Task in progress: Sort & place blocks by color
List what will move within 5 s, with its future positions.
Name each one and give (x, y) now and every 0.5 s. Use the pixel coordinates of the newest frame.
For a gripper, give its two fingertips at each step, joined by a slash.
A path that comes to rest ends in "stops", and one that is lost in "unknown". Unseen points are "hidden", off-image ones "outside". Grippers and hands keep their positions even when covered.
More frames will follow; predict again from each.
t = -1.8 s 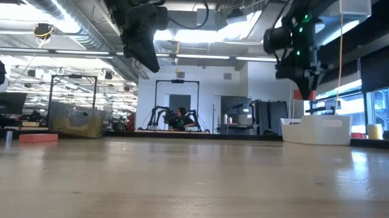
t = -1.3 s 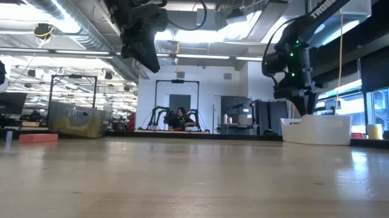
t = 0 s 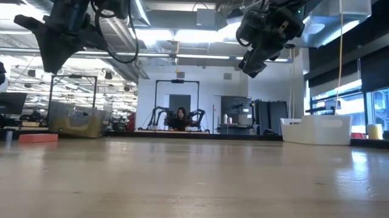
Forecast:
robot's left gripper: (48, 72)/(51, 73) (49, 72)/(52, 73) (49, 72)/(53, 73) (41, 72)/(58, 77) (9, 90)/(36, 100) (5, 111)/(31, 121) (9, 131)/(35, 138) (12, 139)/(38, 146) (15, 140)/(39, 146) (20, 141)/(40, 147) (30, 144)/(43, 147)

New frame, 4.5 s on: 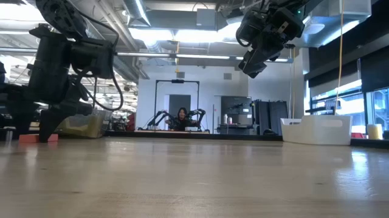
red block: (38, 138) (41, 138) (60, 137) (94, 120) (129, 89) (167, 50) (180, 47) (189, 39) (191, 36) (195, 32) (199, 28)
robot's left gripper: (20, 141)/(40, 147) (30, 144)/(43, 147) (48, 140)/(58, 142) (79, 130)/(88, 130) (124, 94)/(129, 90) (163, 54)/(164, 45) (178, 56)/(180, 45) (188, 43)/(188, 31) (191, 39)/(191, 27) (197, 31)/(196, 19) (197, 31)/(197, 19)
robot's right gripper: (251, 64)/(245, 71) (251, 64)/(245, 71) (251, 64)/(245, 71) (250, 63)/(244, 71) (250, 63)/(244, 71) (240, 58)/(234, 65) (215, 38)/(208, 39) (207, 32)/(201, 33) (206, 29)/(200, 29) stops

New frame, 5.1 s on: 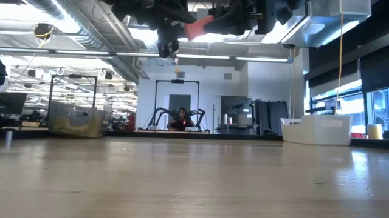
red block: (199, 27) (199, 26) (201, 30) (205, 39) (223, 55) (268, 84) (291, 109) (300, 118) (300, 118) hidden hidden
robot's left gripper: (197, 32)/(197, 21) (198, 34)/(198, 22) (199, 34)/(199, 22) (196, 29)/(196, 16) (170, 71)/(171, 63) (167, 71)/(171, 66) (167, 72)/(170, 67) (167, 72)/(170, 67) (166, 73)/(169, 67) (154, 81)/(157, 76) (118, 90)/(124, 91)
robot's right gripper: (205, 27)/(201, 27) (204, 27)/(201, 28) (205, 27)/(202, 28) (209, 38)/(206, 38) (222, 55)/(220, 57) (265, 76)/(267, 76) (291, 109)/(294, 108) (300, 117)/(303, 117) (298, 118)/(303, 118) (293, 103)/(297, 102) (276, 84)/(279, 84)

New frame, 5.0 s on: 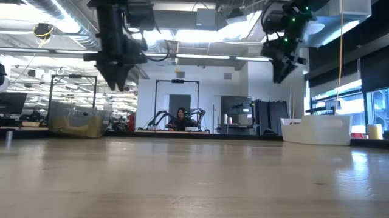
clear bin with yellow blocks: (79, 120) (79, 120) (80, 117) (91, 115) (92, 115) (89, 123) (87, 123) stops
robot's left gripper: (118, 90)/(124, 91) (92, 102)/(100, 104) (97, 117)/(105, 118) (104, 120)/(111, 120) (101, 118)/(107, 118) (121, 101)/(126, 101) (125, 116)/(130, 115) (117, 118)/(123, 119) (140, 78)/(143, 76) (119, 42)/(120, 42) (99, 9)/(99, 9)
robot's right gripper: (276, 84)/(279, 84) (250, 71)/(252, 73) (242, 64)/(244, 67) (241, 63)/(242, 66) (241, 63)/(242, 66) (241, 63)/(242, 66) (241, 63)/(242, 66) (241, 63)/(242, 66) (238, 52)/(238, 53) (254, 15)/(254, 15) (293, 1)/(293, 1)

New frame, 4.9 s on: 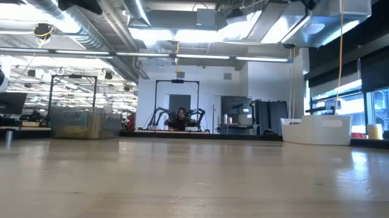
robot's left gripper: (102, 15)/(102, 15) (81, 9)/(81, 9) (77, 5)/(77, 5) (95, 18)/(95, 18) (105, 38)/(105, 38) (108, 46)/(108, 46) (109, 53)/(109, 53) stops
robot's right gripper: (288, 0)/(288, 0) (306, 2)/(306, 2) (313, 7)/(313, 7) (320, 12)/(320, 12) (312, 25)/(312, 25) (310, 37)/(310, 37) stops

